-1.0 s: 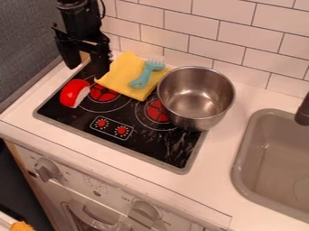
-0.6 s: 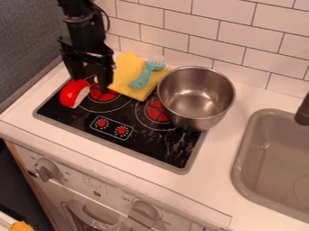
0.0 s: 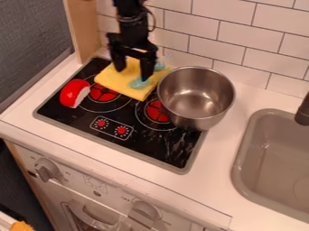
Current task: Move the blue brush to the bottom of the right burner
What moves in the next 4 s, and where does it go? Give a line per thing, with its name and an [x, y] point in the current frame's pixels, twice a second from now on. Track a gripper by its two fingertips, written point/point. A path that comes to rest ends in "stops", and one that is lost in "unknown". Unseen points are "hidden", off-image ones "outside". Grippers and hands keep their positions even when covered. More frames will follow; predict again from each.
blue brush: [147, 73] [147, 73] [145, 72] [143, 73] [131, 86] [117, 103] [113, 118] [125, 130] [137, 142]
black robot gripper: [120, 70]/[145, 80] [128, 69]/[151, 76] [133, 72]/[148, 77] [134, 77]/[146, 81] [124, 91]/[134, 95] [111, 107]/[119, 111] [106, 122]/[116, 126] [111, 134]/[131, 139] [115, 146]/[145, 152]

